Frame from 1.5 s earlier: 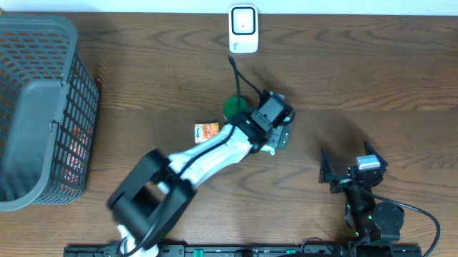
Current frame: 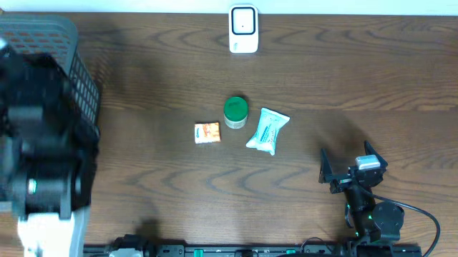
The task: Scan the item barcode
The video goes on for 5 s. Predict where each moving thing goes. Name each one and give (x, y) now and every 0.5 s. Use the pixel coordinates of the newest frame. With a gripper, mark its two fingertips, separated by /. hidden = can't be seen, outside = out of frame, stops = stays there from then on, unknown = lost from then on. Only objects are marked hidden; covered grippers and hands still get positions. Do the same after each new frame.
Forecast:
red snack bar: hidden hidden (77, 156) (77, 156) (78, 156) (74, 158) (68, 160) stops
robot's left gripper: outside/(20, 62) outside/(28, 100) (38, 161)/(62, 131) (55, 174)/(79, 147) (59, 176)/(85, 152) (60, 183)/(78, 154) (58, 186)/(69, 154) (38, 186)/(50, 152) (48, 164)/(73, 138) (48, 170)/(75, 145) (67, 173)/(79, 162)

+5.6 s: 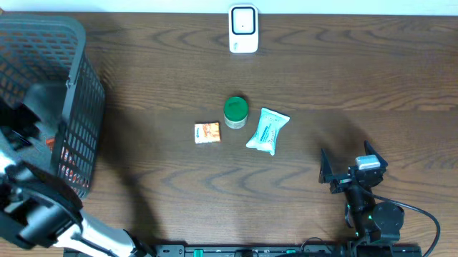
red snack bar: (64, 161) (64, 161) (65, 163) (56, 161) (36, 144) (68, 90) (194, 64) (268, 92) (296, 118) (305, 139) (305, 139)
robot's left gripper: (35, 146)/(39, 142) (3, 146)/(30, 116) (54, 178)/(76, 153) (69, 170)/(70, 168) (5, 126)/(6, 124) (64, 70)/(65, 69) (206, 76)/(207, 76) (280, 97)/(281, 97) (301, 125)/(309, 124) (275, 116)/(304, 119) (237, 27)/(280, 42)

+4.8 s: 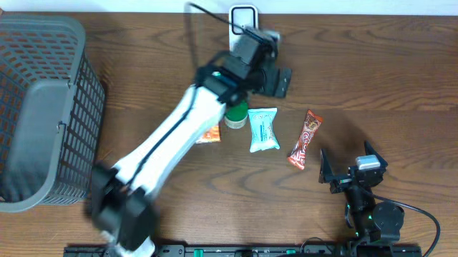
white jar with green lid: (235, 113) (235, 113) (235, 113) (235, 113) (235, 113) (235, 113) (236, 112) (241, 108) (246, 105) stops
robot's left gripper: (253, 66)/(288, 75) outside/(223, 9) (77, 21)/(145, 14) (55, 32)/(126, 24) (1, 60)/(81, 44) (5, 61)/(83, 45) (6, 61)/(85, 45) (6, 61)/(85, 45) (6, 61)/(85, 45) (6, 61)/(85, 45) outside/(70, 52)
robot's right gripper: (324, 149)/(362, 142) (314, 154)/(349, 145) (295, 138)/(327, 122) (255, 130)/(279, 107) (242, 115)/(262, 88) (228, 126)/(241, 97) (231, 122)/(240, 103) (236, 112)/(251, 102) (232, 108)/(264, 109) (227, 86)/(262, 90) (240, 80)/(273, 87)

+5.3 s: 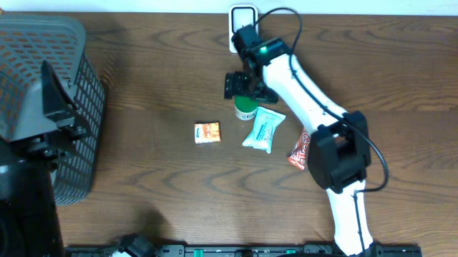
white jar with green lid: (246, 104) (246, 104) (249, 108) (252, 112) (255, 116) (256, 115) (257, 114) (260, 114) (265, 77) hidden hidden
teal wipes packet: (264, 129) (264, 130) (265, 132) (266, 135) (267, 137) stops
robot's left gripper: outside/(46, 65) outside/(37, 72) outside/(37, 72) outside/(36, 74) outside outside outside outside outside outside outside/(22, 161)
robot's right gripper: (229, 97)/(260, 101) (230, 110)/(256, 111) (233, 108)/(256, 108) (237, 111)/(257, 111) (242, 118)/(262, 123) (243, 114)/(259, 126) (241, 112)/(257, 124) (247, 116)/(264, 126) (253, 74)/(272, 77) (231, 41)/(251, 38) (236, 12)/(256, 9)

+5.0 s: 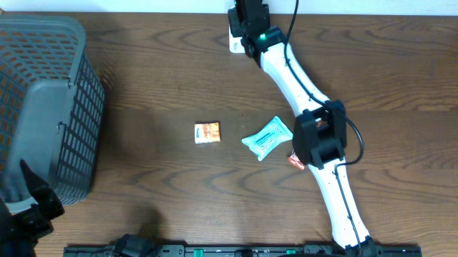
robot's left gripper: outside/(22, 161) outside/(27, 169) stops
robot's right gripper: (236, 12)/(256, 9) (239, 8)/(259, 4) (244, 19)/(263, 12) (355, 10)/(383, 11) (435, 65)/(456, 76) outside outside outside (390, 59)/(417, 86) (275, 93)/(312, 92) (206, 125)/(237, 120)

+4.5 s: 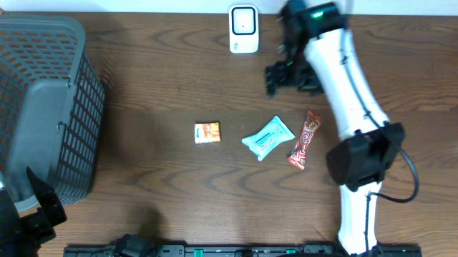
small orange tissue pack: (207, 133) (207, 133) (207, 133) (206, 133) (208, 132) (213, 129) (213, 129) (213, 129) (213, 129) (218, 134) (233, 136)
robot's right gripper: (275, 93)/(312, 92) (206, 125)/(237, 120) (196, 125)/(196, 125) (200, 138)/(200, 138) (205, 136)/(205, 136) (214, 131)/(214, 131) (192, 120)/(223, 105) (190, 125)/(219, 110) (195, 132)/(223, 119) (203, 131)/(221, 125) (221, 140)/(238, 136)

